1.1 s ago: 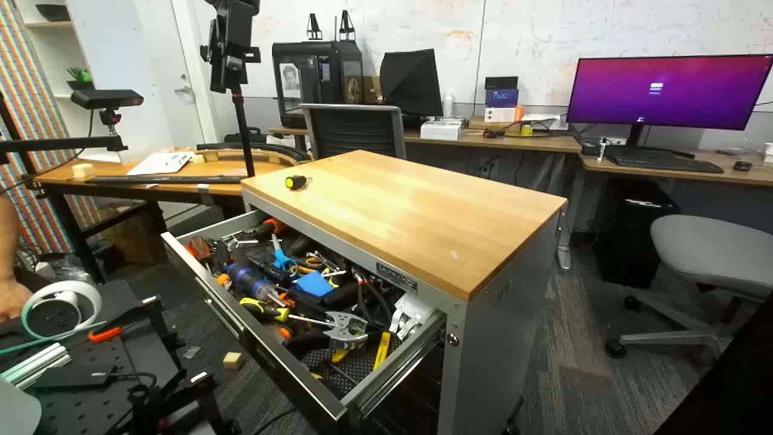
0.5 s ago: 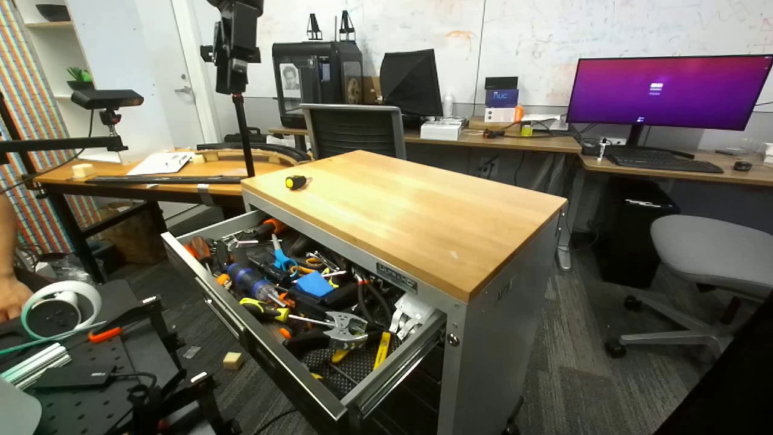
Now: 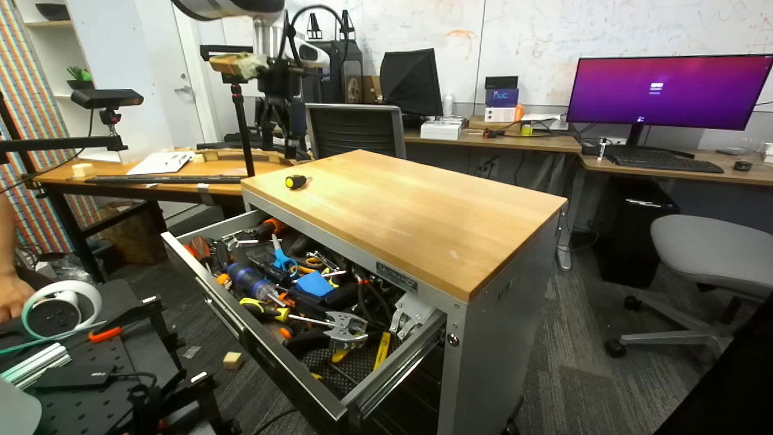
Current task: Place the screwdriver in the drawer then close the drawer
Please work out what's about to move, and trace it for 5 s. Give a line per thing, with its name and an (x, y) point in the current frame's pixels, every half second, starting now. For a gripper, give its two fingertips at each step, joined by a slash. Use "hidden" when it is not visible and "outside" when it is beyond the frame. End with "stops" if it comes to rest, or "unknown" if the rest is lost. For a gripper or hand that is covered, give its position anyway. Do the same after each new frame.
stubby black and yellow screwdriver: (297, 182) (297, 182) (297, 182) (297, 182) (288, 188) (262, 208) (259, 252) (257, 251) (262, 249) (277, 243) hidden
black metal tool drawer: (296, 298) (296, 298) (296, 298) (296, 298) (296, 298) (296, 298) (296, 298) (296, 298) (301, 295) (322, 282) (353, 263)
black robot gripper: (267, 149)/(294, 158) (277, 178)/(305, 187) (279, 174)/(303, 184) (289, 181)/(302, 187) (283, 191)/(294, 195) (255, 203)/(268, 207) (233, 212)/(254, 221) (185, 241)/(204, 263) (185, 274)/(193, 288) (219, 261)/(221, 276) (259, 242)/(266, 256)

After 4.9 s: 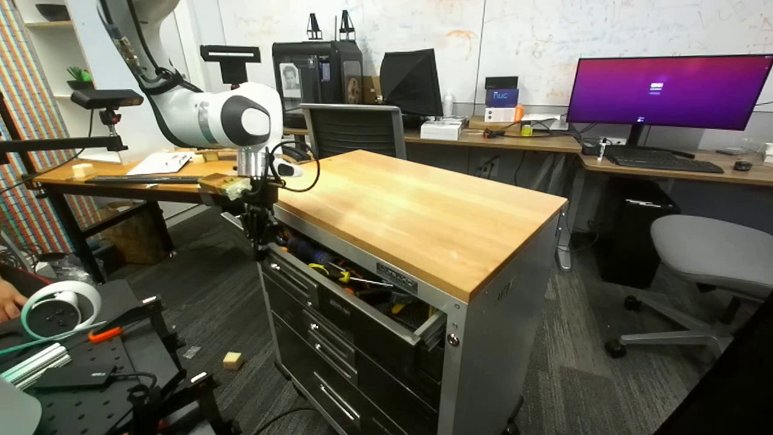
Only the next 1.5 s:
black metal tool drawer: (348, 266) (368, 253) stops
black robot gripper: (252, 245)/(258, 260) (276, 233)/(286, 245) (280, 226)/(292, 237) (267, 193)/(286, 196)

